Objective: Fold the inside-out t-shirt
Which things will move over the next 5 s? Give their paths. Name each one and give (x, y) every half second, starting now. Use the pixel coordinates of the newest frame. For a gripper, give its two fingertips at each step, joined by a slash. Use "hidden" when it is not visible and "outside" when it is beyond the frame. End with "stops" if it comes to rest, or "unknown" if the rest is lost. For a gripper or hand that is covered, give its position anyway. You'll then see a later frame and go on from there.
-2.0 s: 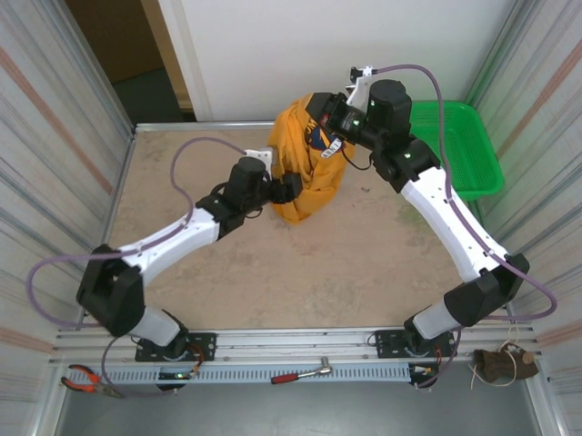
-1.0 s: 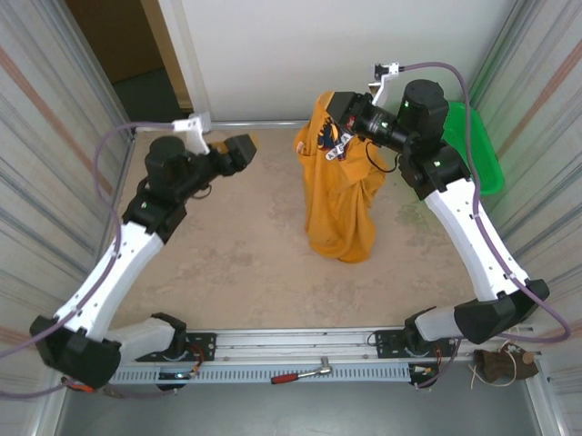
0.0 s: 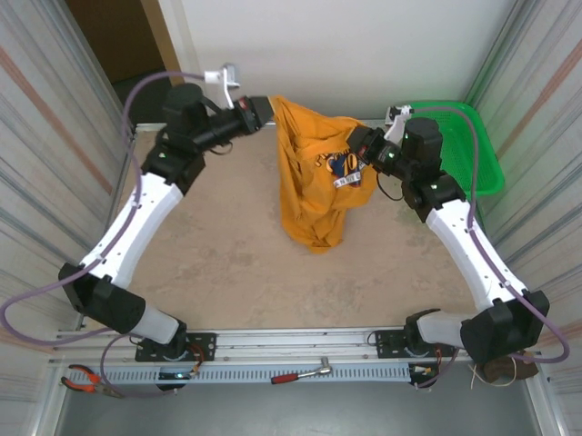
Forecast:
orange t-shirt: (317, 170) (260, 171) (269, 179) (278, 179) (283, 186) (287, 193) (288, 203) (290, 209) (295, 216) (295, 218) (295, 211)
robot's left gripper: (278, 104)/(278, 104) (274, 94)/(274, 94) (276, 98)/(276, 97) (235, 92)/(235, 92) (227, 63)/(227, 63) (276, 104)/(276, 104) (304, 130)/(304, 130) (310, 119)/(312, 118) (273, 178)/(287, 174) (300, 219)/(321, 231) (296, 184)/(296, 184)
robot's right gripper: (346, 134)/(347, 134) (345, 132)/(358, 138) (305, 139)/(326, 137) (327, 107)/(327, 107) (346, 96)/(346, 96) (348, 146)/(358, 148) (320, 182)/(340, 173) (312, 174)/(313, 174) (338, 184)/(339, 184) (338, 186)/(339, 186) (345, 185)/(346, 185)

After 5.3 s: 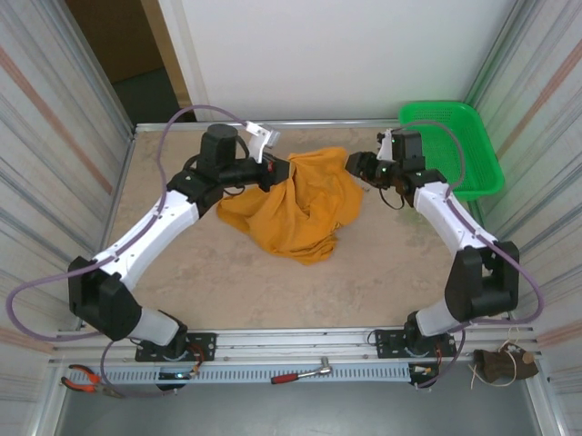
orange t-shirt: (296, 205) (286, 217) (286, 216) (290, 214) (291, 221) (292, 220) (293, 219) (291, 219) (290, 219) (292, 220) (293, 222)
robot's left gripper: (294, 167)/(294, 167) (296, 172)/(296, 172) (295, 168)/(295, 168) (274, 145)/(281, 143) (288, 187)/(303, 191) (300, 208)/(317, 210) (301, 184)/(302, 184) (295, 173)/(295, 174) (295, 174)/(296, 174) (295, 175)/(296, 175) (282, 176)/(290, 177)
robot's right gripper: (347, 164)/(357, 169) (318, 196)/(339, 195) (308, 184)/(308, 184) (321, 173)/(321, 173) (324, 180)/(324, 180) (325, 182)/(325, 182) (343, 189)/(343, 189) (332, 195)/(345, 197) (308, 185)/(327, 184) (320, 178)/(320, 178) (323, 173)/(323, 173)

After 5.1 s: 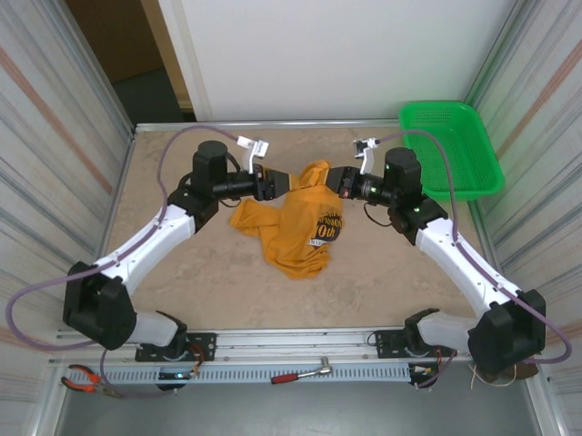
robot's left gripper: (286, 176)/(295, 180) (301, 184)/(309, 191) (311, 184)/(312, 184) (308, 178)/(308, 178) (299, 159)/(299, 159) (299, 158)/(299, 158) (287, 158)/(287, 158) (273, 178)/(282, 178) (300, 182)/(309, 186) (303, 177)/(312, 181) (301, 174)/(309, 178)
robot's right gripper: (321, 174)/(321, 174) (319, 177)/(319, 178) (317, 177)/(322, 178) (316, 191)/(332, 195) (333, 201)/(348, 204) (317, 175)/(338, 173) (323, 173)/(323, 173) (318, 173)/(318, 173) stops

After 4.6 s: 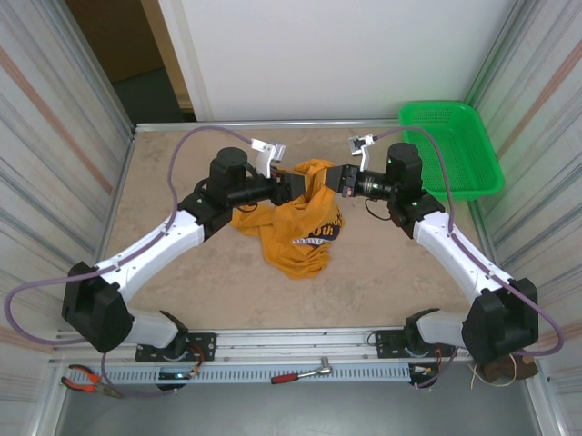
robot's left gripper: (301, 177)/(310, 181) (302, 174)/(310, 178) (306, 183)/(310, 185) (307, 158)/(307, 158) (306, 145)/(307, 145) (313, 150)/(314, 150) (280, 170)/(293, 171) (300, 176)/(315, 183) (306, 161)/(306, 161) (306, 178)/(306, 178) (306, 179)/(306, 179)
robot's right gripper: (318, 174)/(318, 174) (318, 174)/(318, 174) (319, 173)/(319, 173) (321, 172)/(331, 174) (322, 187)/(340, 185) (316, 171)/(317, 171) (328, 171)/(328, 170) (322, 173)/(322, 173) (333, 176)/(336, 176) (351, 182)/(362, 184) (330, 183)/(346, 182)

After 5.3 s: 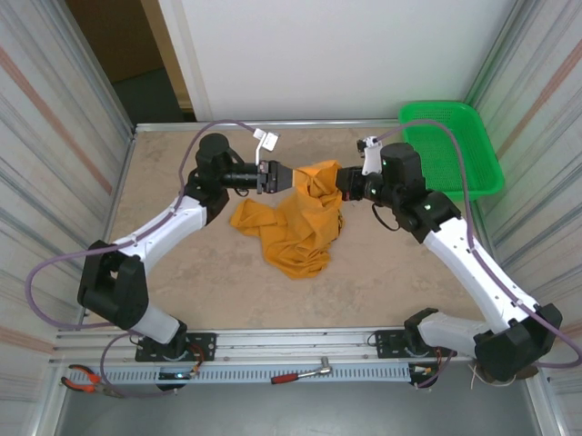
orange t-shirt: (296, 221) (296, 227) (296, 227) (296, 227) (306, 194) (304, 202) (290, 217) (279, 219) (279, 219) (282, 219) (292, 221)
robot's left gripper: (305, 178)/(304, 179) (285, 182)/(294, 185) (302, 211)/(317, 215) (323, 217)/(341, 228) (317, 162)/(318, 162) (289, 110)/(290, 111) (205, 116)/(220, 108) (296, 192)/(326, 202) (322, 234)/(344, 249) (322, 206)/(322, 206) (302, 203)/(303, 203)
robot's right gripper: (336, 174)/(337, 174) (336, 173)/(337, 173) (336, 177)/(336, 176) (336, 176)/(336, 176) (364, 133)/(364, 133) (381, 86)/(381, 86) (327, 109)/(347, 114) (375, 199)/(394, 208) (409, 194)/(427, 209) (368, 200)/(383, 209) (320, 210)/(336, 211)

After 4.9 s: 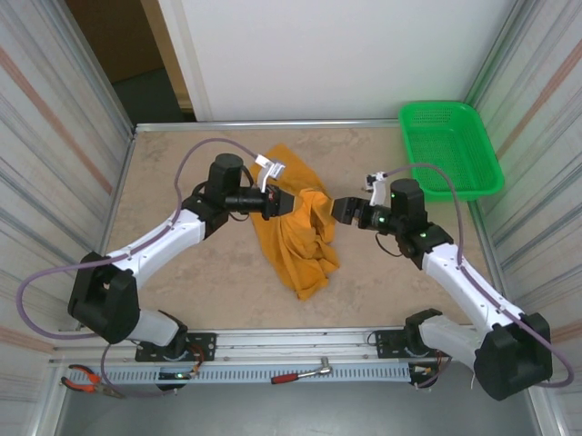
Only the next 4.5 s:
orange t-shirt: (292, 221) (292, 221) (304, 222) (306, 225) (306, 221) (303, 217) stops
robot's left gripper: (301, 202)/(302, 203) (294, 194)/(295, 195) (267, 192)/(279, 192) (302, 227)/(326, 241) (273, 183)/(273, 183) (291, 198)/(291, 198) (290, 204)/(290, 204) (289, 205)/(289, 205) (270, 204)/(277, 207) (291, 183)/(303, 192)
robot's right gripper: (330, 206)/(345, 208) (322, 210)/(322, 210) (333, 196)/(333, 196) (326, 191)/(326, 191) (346, 183)/(346, 183) (346, 182)/(361, 187) (328, 198)/(346, 204) (309, 206)/(309, 206) (335, 183)/(335, 183) (333, 189)/(333, 189)

